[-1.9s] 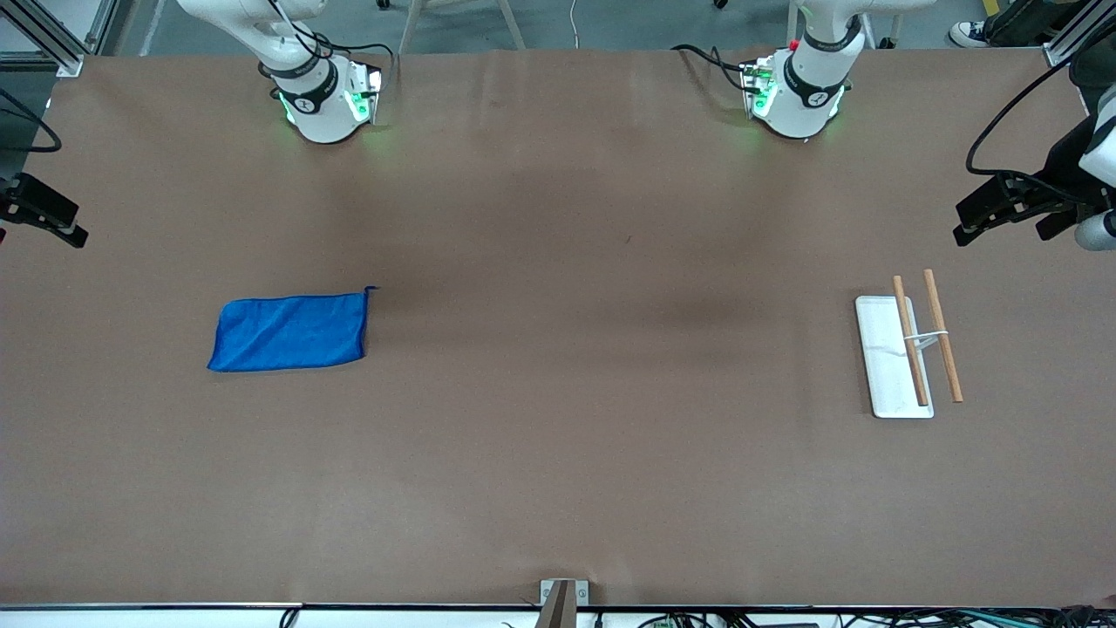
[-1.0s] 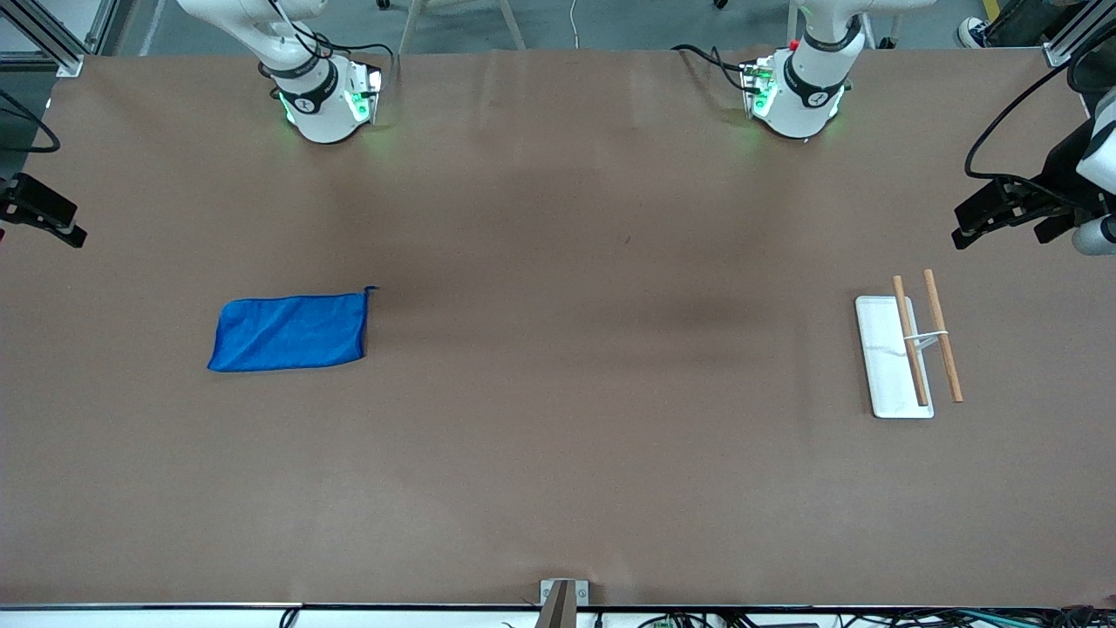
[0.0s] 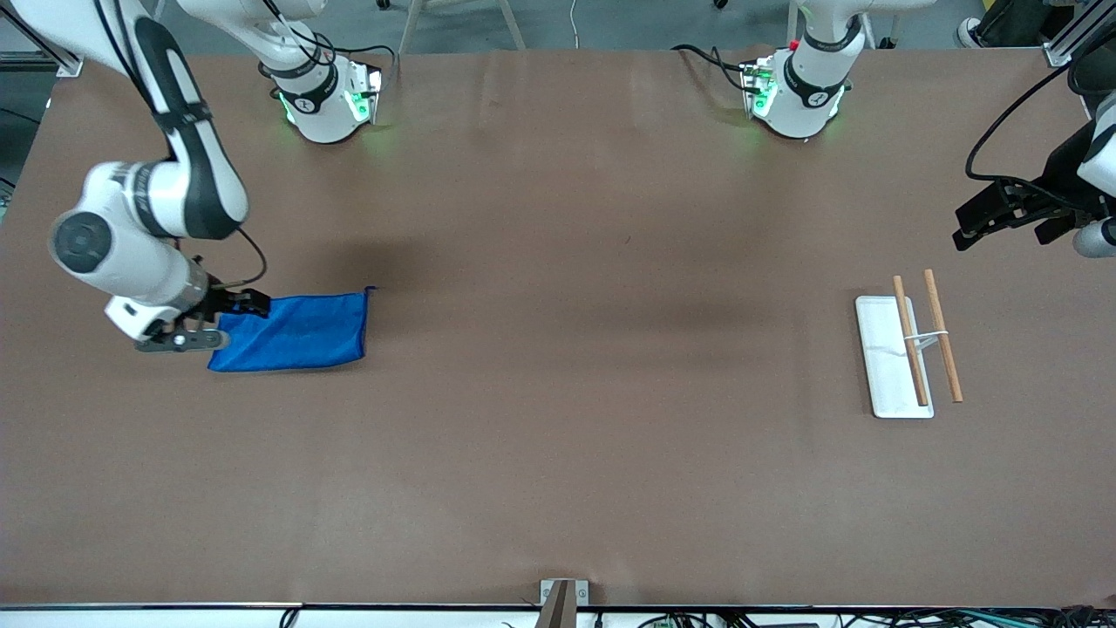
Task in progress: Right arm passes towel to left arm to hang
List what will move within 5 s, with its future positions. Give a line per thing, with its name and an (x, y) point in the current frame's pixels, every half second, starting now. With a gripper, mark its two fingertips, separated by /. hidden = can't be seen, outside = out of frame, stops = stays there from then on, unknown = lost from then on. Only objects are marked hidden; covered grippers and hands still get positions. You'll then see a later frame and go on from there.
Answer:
blue towel: (291, 331) (291, 331) (291, 331) (288, 335) (316, 330) (382, 327) (537, 299) (651, 272) (690, 238) (698, 224) (706, 210)
robot's left gripper: (961, 243)/(1036, 238) (960, 244)/(1035, 238) (960, 244)/(1035, 238) (960, 244)/(1035, 238) (958, 246)/(1032, 240) (956, 248)/(1030, 243) (948, 247)/(1022, 244) (884, 238)/(948, 250) (806, 222)/(849, 244) (764, 213)/(781, 240) (757, 212)/(757, 238)
robot's right gripper: (211, 316)/(261, 313) (250, 330)/(295, 325) (261, 332)/(303, 327) (271, 333)/(287, 331) (287, 324)/(291, 323) (368, 319)/(372, 318) (530, 288)/(533, 287) (648, 261)/(651, 260) (689, 219)/(692, 218) (698, 206)/(701, 205) (708, 194)/(710, 193)

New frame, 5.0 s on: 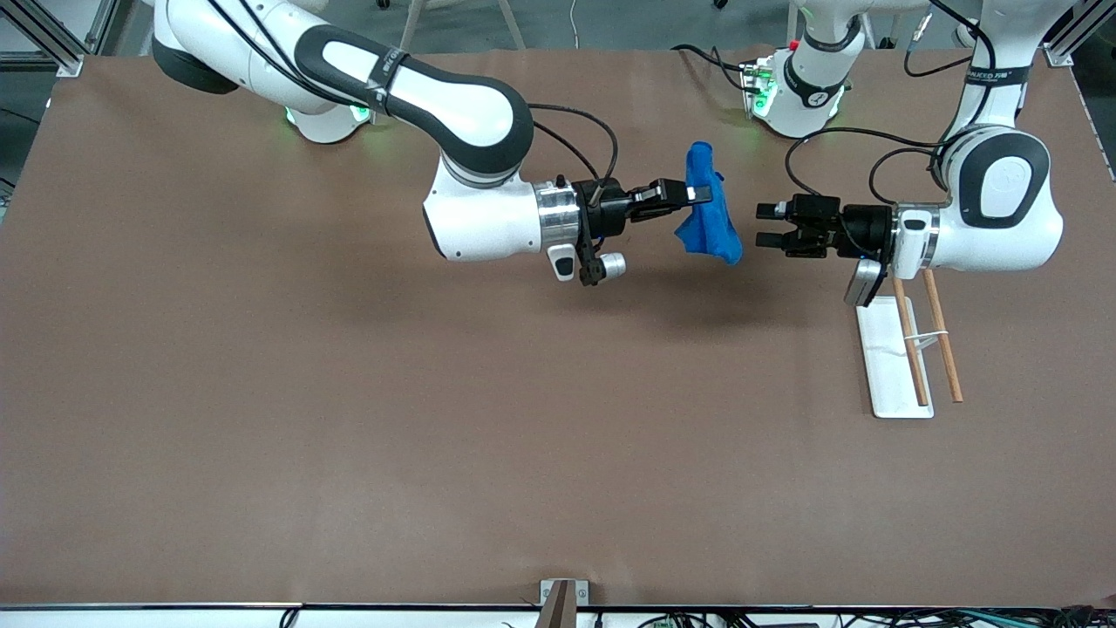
blue towel: (706, 209) (711, 204) (715, 198) (717, 195) (723, 202) (771, 269) (816, 308) (878, 340) (933, 328) (941, 326) (914, 330)
robot's left gripper: (757, 211)/(757, 237) (757, 211)/(744, 236) (748, 217)/(730, 240) (737, 227)/(731, 234) (737, 231)/(736, 232) (767, 238)/(767, 239) (857, 269)/(857, 269) (933, 301)/(933, 301) (1013, 304)/(1014, 304) (1040, 307)/(1051, 309) (1047, 318)/(1100, 323)
robot's right gripper: (708, 194)/(710, 193) (709, 193)/(711, 192) (716, 183)/(718, 181) (719, 177)/(721, 176) (719, 177)/(721, 176) (687, 214)/(707, 200) (546, 284)/(587, 261) (336, 352)/(392, 344) (117, 339)/(186, 330) (32, 231)/(106, 235) (26, 220)/(97, 227)

